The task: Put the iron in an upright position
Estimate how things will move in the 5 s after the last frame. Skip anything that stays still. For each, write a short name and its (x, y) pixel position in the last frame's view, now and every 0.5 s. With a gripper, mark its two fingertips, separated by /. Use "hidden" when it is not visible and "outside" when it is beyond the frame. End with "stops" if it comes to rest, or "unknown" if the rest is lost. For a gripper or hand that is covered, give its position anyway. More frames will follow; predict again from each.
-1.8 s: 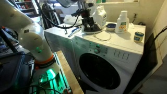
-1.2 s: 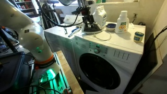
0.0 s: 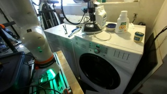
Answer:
black and white clothes iron: (92, 29) (92, 29) (92, 29) (93, 29) (96, 28) (97, 28) (99, 27) (100, 24) (100, 23) (100, 23) (100, 22)
gripper: (94, 24)/(91, 22) (94, 26)/(92, 24) (93, 26)/(93, 26) (94, 26)/(94, 26) (97, 24)/(97, 25) (98, 24)/(98, 25) (99, 22)/(100, 23) (99, 19)/(100, 20) (99, 19)/(99, 20) (99, 18)/(99, 19) (97, 18)/(98, 19)

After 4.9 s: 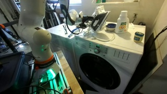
black and white clothes iron: (100, 22) (99, 21) (99, 21) (98, 21) (98, 21) (97, 21) stops
gripper: (97, 18)/(98, 19) (96, 18)/(97, 19) (96, 19)/(97, 19) (95, 19)/(96, 19) (94, 21)/(95, 21) (93, 22)/(95, 22) (91, 23)/(95, 22) (92, 25)/(96, 24) (92, 29)/(95, 27) (91, 31)/(93, 29) (90, 28)/(93, 26)

